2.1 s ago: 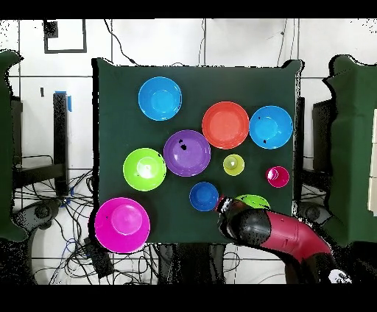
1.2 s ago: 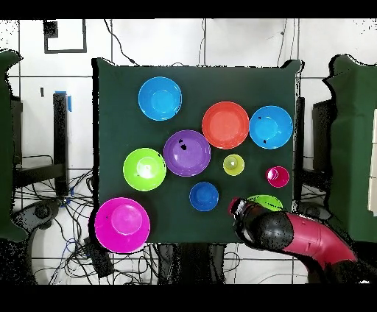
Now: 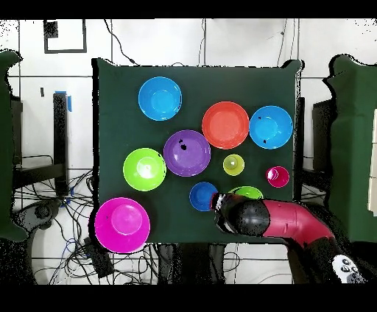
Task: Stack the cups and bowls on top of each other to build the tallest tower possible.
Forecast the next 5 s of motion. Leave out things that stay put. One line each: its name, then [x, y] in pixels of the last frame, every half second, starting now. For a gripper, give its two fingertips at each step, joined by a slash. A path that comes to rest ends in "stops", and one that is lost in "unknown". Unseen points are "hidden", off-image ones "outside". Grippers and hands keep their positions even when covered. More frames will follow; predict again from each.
green bowl: [244, 209] [240, 207] [238, 204] [235, 196] [231, 186] [228, 183] [225, 179] [220, 177] [215, 177] [214, 179] [214, 181]
gripper: [225, 201]/[225, 201] [220, 201]/[220, 201] [219, 198]/[219, 198] [217, 189]/[217, 189] [213, 179]/[213, 179] [210, 177]/[210, 177] [207, 172]/[207, 172] [201, 169]/[201, 169] [194, 171]/[194, 171] [194, 174]/[194, 174] [194, 176]/[194, 176]

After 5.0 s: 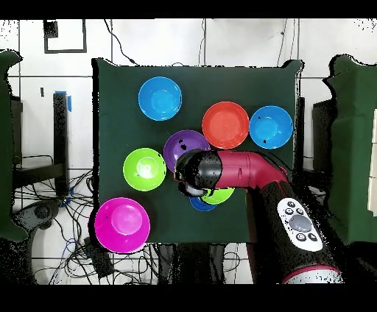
green bowl: [214, 181] [216, 183] [216, 185] [214, 188] [213, 187] [210, 187] [210, 192] [210, 196] [210, 198] [213, 201] [213, 202]
gripper: [194, 176]/[194, 176] [195, 178]/[195, 178] [196, 180]/[196, 180] [194, 182]/[194, 182] [193, 182]/[193, 182] [191, 183]/[191, 183] [190, 188]/[190, 188] [188, 191]/[188, 191] [189, 195]/[189, 195] [193, 198]/[193, 198] [193, 199]/[193, 199]

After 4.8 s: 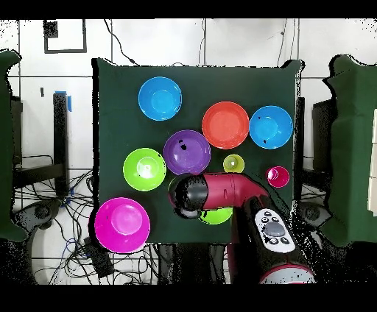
green bowl: [214, 202] [212, 202] [212, 201] [212, 202] [210, 205] [210, 205] [210, 205] [212, 203] [212, 200] [207, 200] [206, 200]
gripper: [194, 199]/[194, 199] [193, 199]/[193, 199] [193, 198]/[193, 198] [193, 199]/[193, 199] [191, 202]/[191, 202] [192, 203]/[192, 203] [192, 203]/[192, 203] [193, 201]/[193, 201] [193, 197]/[193, 197] [187, 192]/[198, 195] [185, 192]/[196, 194]

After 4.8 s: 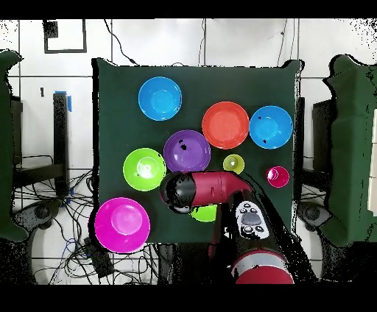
gripper: [185, 192]/[196, 194] [185, 191]/[196, 193] [184, 185]/[195, 188] [184, 181]/[195, 185] [185, 176]/[197, 180] [188, 163]/[199, 167] [183, 154]/[195, 158] [182, 147]/[194, 152] [183, 139]/[194, 144] [185, 129]/[195, 134] [185, 127]/[195, 131]

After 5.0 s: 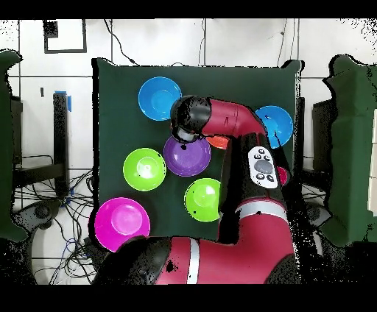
gripper: [185, 126]/[195, 131] [188, 124]/[198, 129] [193, 120]/[204, 126] [193, 119]/[203, 124] [192, 118]/[201, 125] [194, 117]/[203, 124] [198, 120]/[207, 127] [197, 119]/[206, 126] [197, 119]/[206, 126] [188, 117]/[195, 126] [184, 118]/[191, 126]

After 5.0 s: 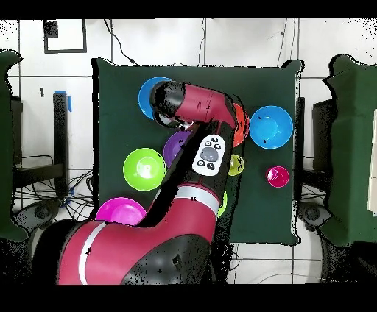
purple bowl: [187, 153] [187, 153] [187, 153] [187, 154] [187, 155] [187, 156] [188, 157] [189, 154] [191, 151] [193, 151] [207, 150]
red bowl: [226, 125] [226, 125] [226, 125] [226, 125] [226, 125] [226, 125] [226, 125] [227, 123] [228, 121] [229, 120] [232, 116]
yellow cup: [233, 165] [233, 165] [233, 165] [233, 165] [233, 165] [233, 165] [233, 165] [233, 165] [233, 165] [233, 165] [241, 162]
gripper: [184, 118]/[191, 126] [186, 122]/[193, 130] [189, 126]/[195, 134] [192, 129]/[198, 137] [191, 132]/[196, 141] [190, 135]/[194, 144] [192, 135]/[196, 144] [200, 132]/[204, 141] [203, 130]/[208, 139] [205, 129]/[209, 138] [209, 132]/[210, 134]

